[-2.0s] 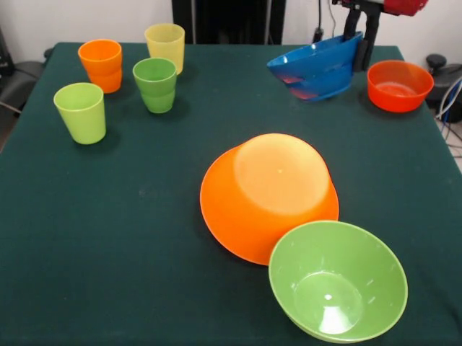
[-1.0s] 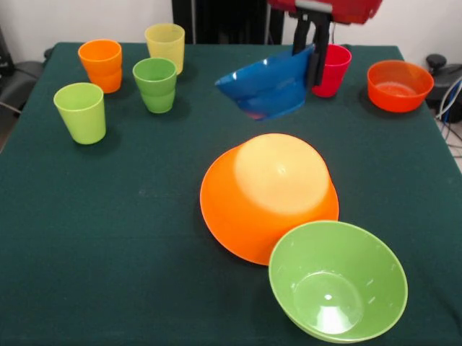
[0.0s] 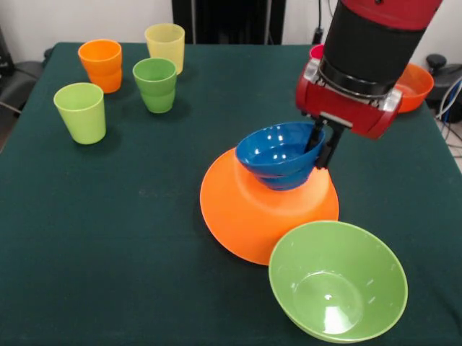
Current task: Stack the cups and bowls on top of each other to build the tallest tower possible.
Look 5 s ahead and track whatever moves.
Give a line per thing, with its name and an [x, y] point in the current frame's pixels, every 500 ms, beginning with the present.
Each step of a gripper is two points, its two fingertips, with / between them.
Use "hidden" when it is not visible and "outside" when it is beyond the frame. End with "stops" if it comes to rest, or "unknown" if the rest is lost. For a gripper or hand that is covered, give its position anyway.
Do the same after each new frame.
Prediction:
blue bowl: [280, 155] [235, 154] [238, 155] [258, 140] [256, 138] [267, 148] [267, 152] [267, 155] [269, 160] [271, 162] [273, 164]
gripper: [316, 166]/[316, 166] [271, 167]/[271, 167] [280, 167]/[280, 167] [294, 151]/[294, 151] [289, 154]/[289, 154] [306, 168]/[280, 149] [305, 167]/[280, 148] [314, 153]/[288, 134] [324, 128]/[297, 107] [322, 113]/[293, 92] [293, 93]/[267, 72]

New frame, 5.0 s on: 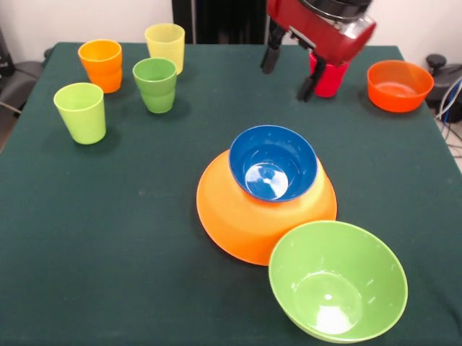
gripper: [300, 98]/[274, 77] [260, 79]/[237, 58] [187, 93]/[165, 72] [140, 99]/[121, 78] [153, 99]/[135, 79] [162, 94]/[145, 75] [154, 87]/[138, 69] [161, 78]/[146, 61] [174, 81]/[159, 65] [177, 96]/[161, 81] [180, 105]/[164, 91]

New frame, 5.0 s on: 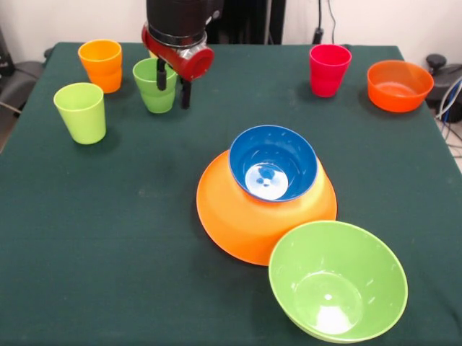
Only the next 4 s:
green ridged cup: [156, 85] [156, 85] [156, 85] [156, 85] [156, 85] [156, 85] [156, 84] [158, 75] [159, 65]
gripper: [181, 106]/[165, 92] [185, 107]/[169, 93] [186, 103]/[169, 90] [183, 98]/[165, 84] [165, 88]/[148, 73] [164, 87]/[147, 73] [174, 87]/[158, 74] [178, 86]/[163, 73] [175, 85]/[175, 85]

